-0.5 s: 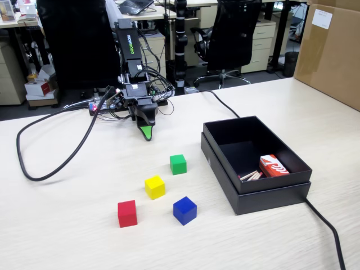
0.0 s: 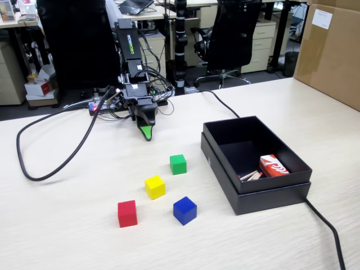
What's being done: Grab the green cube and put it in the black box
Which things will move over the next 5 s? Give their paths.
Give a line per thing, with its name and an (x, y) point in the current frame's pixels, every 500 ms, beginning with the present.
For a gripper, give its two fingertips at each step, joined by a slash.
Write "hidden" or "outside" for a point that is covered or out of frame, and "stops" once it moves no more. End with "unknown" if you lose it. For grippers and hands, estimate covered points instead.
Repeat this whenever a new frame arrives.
black robot gripper: (148, 140)/(152, 125) (148, 140)/(152, 125) (148, 140)/(152, 125) (148, 140)/(152, 125) (148, 140)/(152, 125) (148, 140)/(152, 125) (148, 140)/(152, 125) (148, 140)/(152, 125) (153, 128)/(157, 118) (170, 134)/(174, 136) (175, 156)/(181, 166)

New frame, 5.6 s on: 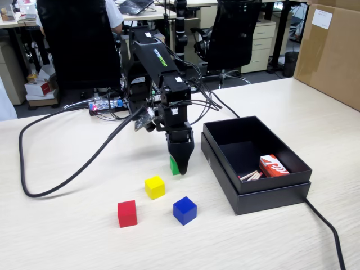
green cube: (178, 164) (178, 161) (187, 110) (229, 114) (231, 129) (232, 143) (233, 152) stops
black robot gripper: (177, 161)/(183, 174) (178, 160)/(181, 171) (187, 110)/(193, 118) (228, 115)/(238, 124) (224, 110)/(235, 112) (220, 106)/(233, 101) (205, 110)/(216, 100) (172, 127)/(178, 116) (152, 139)/(156, 125) stops

